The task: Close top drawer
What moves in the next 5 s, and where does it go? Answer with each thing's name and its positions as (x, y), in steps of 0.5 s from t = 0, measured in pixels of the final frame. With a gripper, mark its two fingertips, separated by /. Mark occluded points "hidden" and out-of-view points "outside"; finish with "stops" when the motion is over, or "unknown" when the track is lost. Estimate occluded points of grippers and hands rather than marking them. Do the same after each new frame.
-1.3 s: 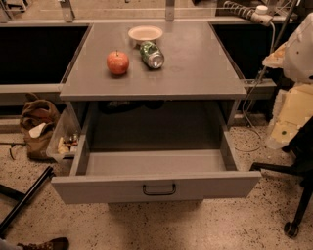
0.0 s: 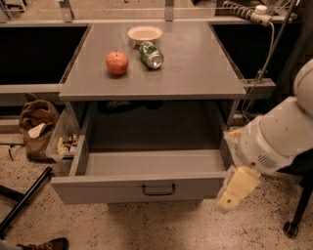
grey drawer with black handle: (156, 152) (156, 152) (156, 152) (156, 152) (156, 152) (155, 148) (155, 139) (155, 133) (154, 127) (154, 118) (154, 115)
robot gripper with yellow fingers: (225, 135)/(222, 209) (216, 149)/(213, 223) (213, 164)/(209, 236) (211, 178)/(206, 245) (208, 182)/(203, 244) (207, 182)/(201, 237) (207, 174)/(197, 223) (205, 166)/(193, 211) (199, 156)/(187, 200) (192, 142)/(180, 183) (190, 137)/(177, 177)

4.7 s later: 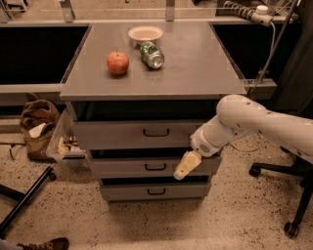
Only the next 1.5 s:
robot gripper with yellow fingers: (190, 137)/(177, 177) (190, 136)/(177, 176) (191, 132)/(177, 168) (192, 129)/(177, 162)

